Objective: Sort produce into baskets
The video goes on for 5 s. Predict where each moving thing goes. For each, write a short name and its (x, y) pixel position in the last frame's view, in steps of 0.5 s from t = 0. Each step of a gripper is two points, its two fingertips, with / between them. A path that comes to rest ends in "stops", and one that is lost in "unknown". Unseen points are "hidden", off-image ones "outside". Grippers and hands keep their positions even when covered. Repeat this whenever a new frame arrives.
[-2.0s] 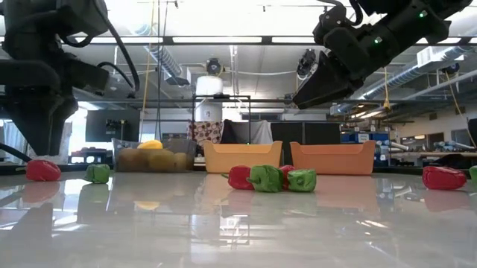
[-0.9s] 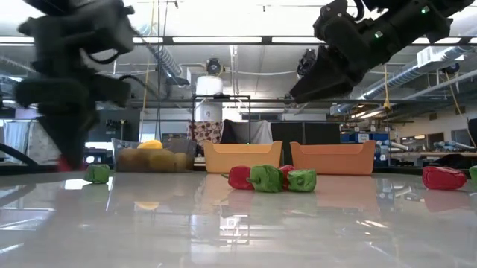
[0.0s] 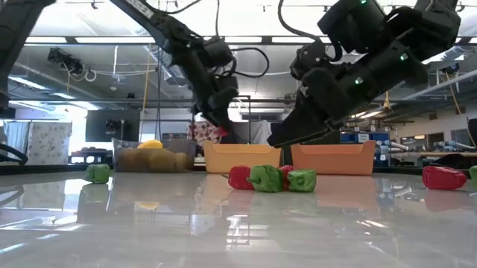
red pepper: (242, 178) (242, 178) (242, 178) (242, 178) (242, 178) (242, 178) (242, 178) (241, 177) (244, 146) (238, 132) (233, 124)
robot's left gripper: (227, 133)/(230, 132) (225, 138)/(230, 139) (208, 124)/(209, 125) (157, 134)/(147, 133) (209, 134)/(199, 132) (245, 132)/(235, 130) (253, 166)/(244, 168) (251, 177)/(250, 177) (251, 132)/(251, 132) (236, 132)/(237, 132) (233, 120)/(233, 120)
robot's right gripper: (270, 140)/(275, 144) (270, 139)/(275, 143) (270, 139)/(275, 143) (271, 139)/(275, 143) (269, 136)/(274, 141) (276, 146)/(280, 148) (277, 147)/(281, 149) (277, 148)/(281, 149) (279, 150)/(281, 150) (280, 155)/(283, 151) (276, 156)/(282, 152)

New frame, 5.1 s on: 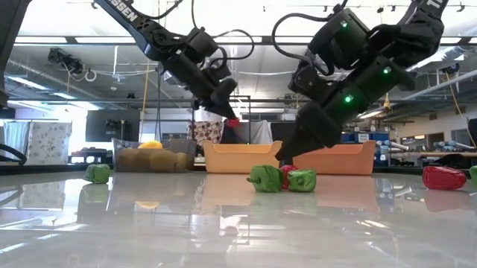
red pepper: (285, 177) (285, 177) (285, 177) (285, 177) (285, 177) (284, 175) (276, 164) (268, 153) (254, 141) (240, 132) hidden
robot's left gripper: (234, 118)/(235, 118) (230, 119)/(236, 119) (235, 120)/(240, 120) (243, 120)/(246, 118) (259, 124)/(257, 121) (290, 150)/(288, 149) (289, 176)/(287, 177) (272, 165)/(272, 165) (256, 131)/(256, 131) (238, 127)/(239, 127) (245, 125)/(249, 124)
robot's right gripper: (278, 157)/(283, 153) (273, 150)/(280, 145) (264, 139)/(272, 135) (265, 141)/(274, 141) (296, 138)/(304, 141) (318, 126)/(328, 130) (325, 124)/(333, 129) (335, 127)/(341, 131) (356, 142)/(363, 146) (356, 142)/(363, 146) (403, 146)/(402, 150)

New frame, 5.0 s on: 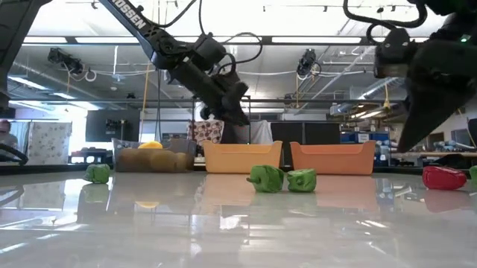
red pepper: hidden hidden hidden hidden hidden (422, 124) (358, 66) (330, 45) (331, 49) (330, 42) (327, 32)
robot's left gripper: (245, 125)/(249, 124) (278, 106)/(280, 103) (289, 99)/(291, 95) (288, 102)/(290, 98) (283, 109)/(285, 106) (291, 99)/(293, 95) (307, 69)/(310, 66) (315, 48)/(318, 45) (315, 49)/(317, 48) (316, 45)/(320, 41) (322, 30)/(325, 23)
robot's right gripper: (403, 146)/(402, 150) outside outside outside outside (398, 105)/(398, 105) (355, 59)/(355, 59) (337, 49)/(337, 49) (341, 56)/(341, 56) (339, 48)/(339, 48) (333, 37)/(333, 37)

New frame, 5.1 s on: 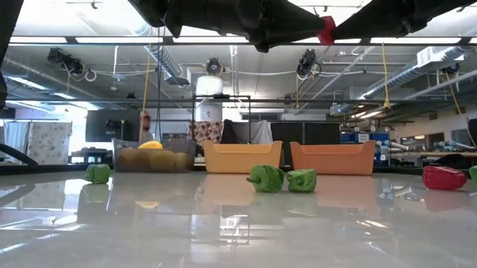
red pepper: (326, 31) (326, 31) (291, 99) (244, 124) hidden hidden hidden hidden hidden hidden hidden
red pepper: (443, 178) (443, 178) (443, 178) (443, 178) (443, 178) (443, 178) (443, 178) (439, 178) (379, 139) (332, 100) (316, 77)
robot's left gripper: (322, 29)/(325, 23) (322, 29)/(323, 28) (286, 97)/(287, 96) (241, 124)/(245, 123) (238, 127)/(249, 125) (246, 129)/(255, 128) (257, 122)/(265, 120) (268, 106)/(276, 98) (281, 102)/(290, 92) (296, 89)/(304, 76) (307, 72)/(313, 60)
robot's right gripper: (333, 37)/(333, 37) (333, 38)/(333, 38) (340, 68)/(345, 68) (341, 96)/(347, 95) (344, 111)/(348, 110) (368, 131)/(364, 131) (412, 152)/(405, 154) (449, 181)/(437, 180) (374, 150)/(373, 150) (325, 95)/(324, 95) (315, 81)/(314, 82)

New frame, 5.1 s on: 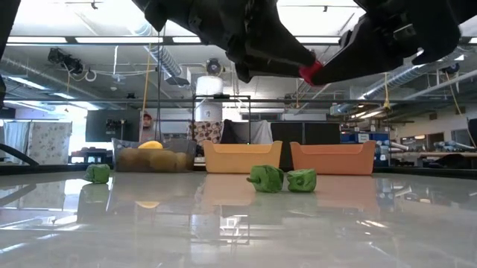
red pepper: (312, 73) (283, 95) (253, 118) (224, 140) hidden hidden hidden hidden hidden hidden hidden
robot's left gripper: (306, 74)/(312, 63) (307, 71)/(308, 68) (246, 99)/(247, 99) (220, 135)/(226, 134) (215, 107)/(221, 106) (142, 120)/(131, 117) (107, 171)/(88, 173) (97, 156)/(92, 157) outside outside outside
robot's right gripper: (313, 82)/(312, 82) (310, 81)/(309, 81) (307, 92)/(313, 95) (314, 110)/(320, 111) (320, 124)/(323, 126) (307, 150)/(308, 152) (277, 132)/(280, 135) (278, 130)/(280, 134) (276, 134)/(277, 133) (258, 118)/(259, 120) (259, 117)/(259, 119)

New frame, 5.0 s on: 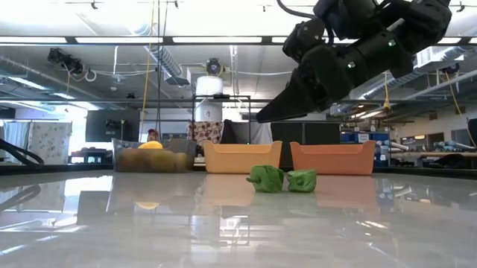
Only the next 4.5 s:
green pepper: hidden hidden hidden hidden (223, 62) (227, 55) (228, 55) (251, 68) (288, 114) (310, 140)
robot's left gripper: outside outside (169, 88)/(165, 79) (221, 78)/(222, 73) (230, 67)/(231, 63) (234, 59)/(236, 54) (233, 62)/(235, 56) (222, 86)/(227, 75) (218, 144)/(224, 137) (235, 149)/(240, 139)
robot's right gripper: (259, 117)/(259, 119) (255, 108)/(256, 113) (258, 76)/(251, 74) (255, 69)/(248, 52) (233, 42)/(231, 37) (231, 45)/(231, 41) (234, 42)/(235, 42) (253, 52)/(253, 52) (279, 108)/(279, 108) (302, 125)/(302, 124)

